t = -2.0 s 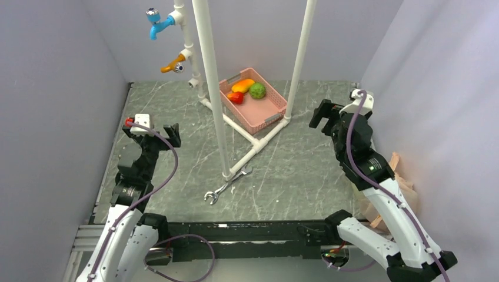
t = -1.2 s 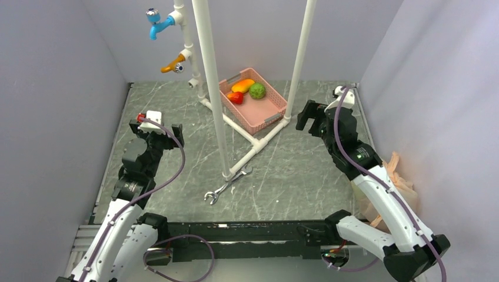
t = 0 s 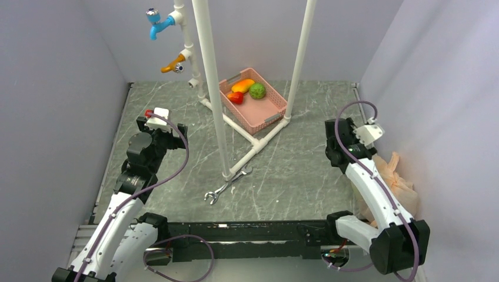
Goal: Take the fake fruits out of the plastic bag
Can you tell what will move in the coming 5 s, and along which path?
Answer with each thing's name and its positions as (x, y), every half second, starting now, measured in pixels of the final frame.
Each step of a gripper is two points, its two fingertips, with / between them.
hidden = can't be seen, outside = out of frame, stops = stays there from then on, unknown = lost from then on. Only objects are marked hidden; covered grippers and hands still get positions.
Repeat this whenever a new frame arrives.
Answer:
translucent orange plastic bag: (385, 195) (385, 195) (385, 195) (385, 195) (386, 195) (388, 195) (387, 193) (364, 180) (314, 159) (281, 168) (278, 173)
robot's left gripper: (161, 122)/(186, 127) (163, 123)/(188, 128) (165, 123)/(190, 128) (167, 123)/(192, 129) (171, 125)/(195, 132) (170, 125)/(194, 132) (171, 124)/(196, 131) (173, 125)/(197, 132) (188, 129)/(209, 138) (190, 130)/(210, 136) (189, 150)/(206, 155)
robot's right gripper: (343, 135)/(358, 155) (377, 144)/(385, 169) (373, 153)/(380, 176) (368, 155)/(375, 178) (363, 165)/(372, 187) (364, 164)/(371, 182) (362, 167)/(362, 168) (334, 157)/(334, 157) (291, 161)/(292, 161) (259, 186)/(259, 186) (259, 175)/(279, 170)

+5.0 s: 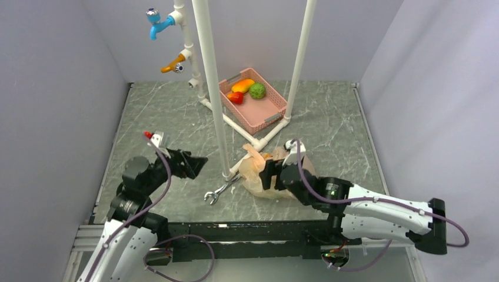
robot's left gripper: (191, 153)/(207, 158) (233, 201)/(246, 212) (254, 173)/(275, 185) (260, 172)/(275, 181) (262, 171)/(271, 177) (268, 175)/(268, 175) (267, 176)/(267, 176) (269, 177)/(269, 177) (259, 184)/(259, 184) (254, 184)/(265, 191) (266, 164)/(278, 172)
robot's right gripper: (260, 173)/(281, 169) (275, 158)/(296, 155) (285, 162)/(298, 161) (284, 165)/(292, 164) (280, 163)/(286, 162) (280, 162)/(284, 162) (278, 162)/(285, 162) (280, 163)/(281, 163) (290, 156)/(290, 156) stops

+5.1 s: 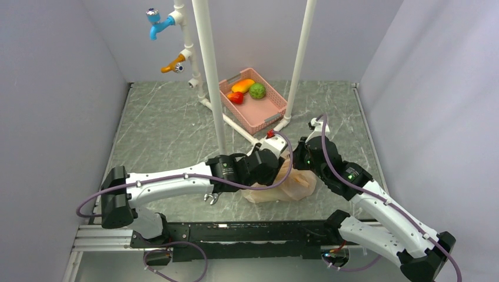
robot's left gripper: (264, 165)/(275, 173) (264, 168)/(265, 169) (247, 173)/(247, 173) (253, 174)/(253, 174) (253, 174)/(253, 174) (253, 174)/(253, 174) (255, 174)/(255, 174) (256, 161)/(272, 172) (269, 147)/(285, 165) (274, 155)/(288, 170) (270, 149)/(283, 162)
robot's right gripper: (291, 154)/(292, 154) (292, 155)/(292, 155) (309, 151)/(310, 151) (302, 146)/(319, 147) (274, 167)/(294, 159) (290, 163)/(297, 161) (325, 154)/(325, 154) (318, 153)/(318, 153) (317, 153)/(317, 153) (316, 153)/(317, 153) (313, 153)/(313, 153)

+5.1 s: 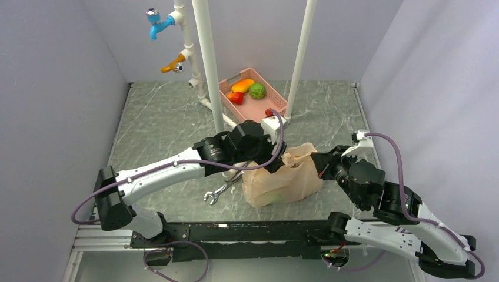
white pipe frame with taps: (232, 90) (232, 90) (232, 90) (230, 90) (223, 91) stops
robot's left gripper: (272, 151)/(286, 162) (271, 159)/(271, 159) (264, 154)/(264, 154) (257, 158)/(257, 158) (245, 161)/(245, 161) (258, 157)/(258, 157) (255, 157)/(255, 157) (258, 160)/(258, 160) (251, 162)/(264, 167) (257, 166)/(258, 167) (255, 169)/(255, 169)
robot's right gripper: (312, 153)/(313, 153) (318, 155)/(319, 155) (318, 164)/(318, 165) (317, 169)/(317, 169) (314, 170)/(314, 171) (300, 160)/(321, 163) (281, 149)/(292, 147) (287, 178)/(291, 178) (283, 183)/(293, 183) (279, 180)/(296, 176) (279, 180)/(297, 175)

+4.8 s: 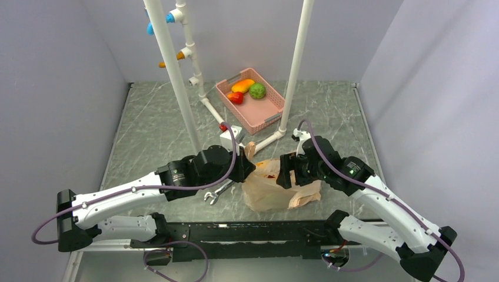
robot's left gripper: (255, 167)/(255, 167) (255, 172)/(255, 172) (254, 168)/(254, 168) (254, 164)/(254, 164) (253, 164)/(253, 164) (245, 168)/(252, 171) (245, 140)/(257, 150) (268, 146)/(280, 157) (248, 165)/(260, 180) (247, 166)/(258, 180) (254, 174)/(254, 174)
robot's right gripper: (277, 181)/(295, 176) (279, 174)/(297, 170) (274, 176)/(295, 170) (289, 176)/(310, 177) (303, 186)/(328, 187) (303, 163)/(304, 163) (300, 150)/(301, 150) (303, 151)/(304, 151) stops

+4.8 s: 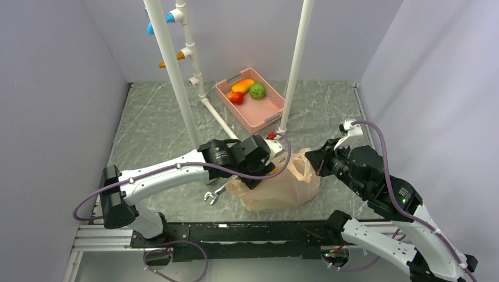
robot's left gripper: (249, 170)/(258, 181) (256, 164)/(256, 164) (255, 153)/(255, 153) (252, 153)/(252, 153) (248, 149)/(248, 149) (250, 151)/(250, 151) (249, 149)/(249, 149) (243, 143)/(243, 143) (237, 138)/(237, 138) (238, 142)/(250, 145) (233, 150)/(251, 160)
robot's right gripper: (306, 152)/(306, 152) (299, 155)/(323, 150) (266, 148)/(280, 142) (285, 165)/(298, 163) (291, 165)/(303, 164) (280, 161)/(299, 167) (290, 161)/(290, 161) (300, 175)/(300, 175) (312, 201)/(312, 201) (304, 195)/(319, 193) (279, 173)/(289, 160)

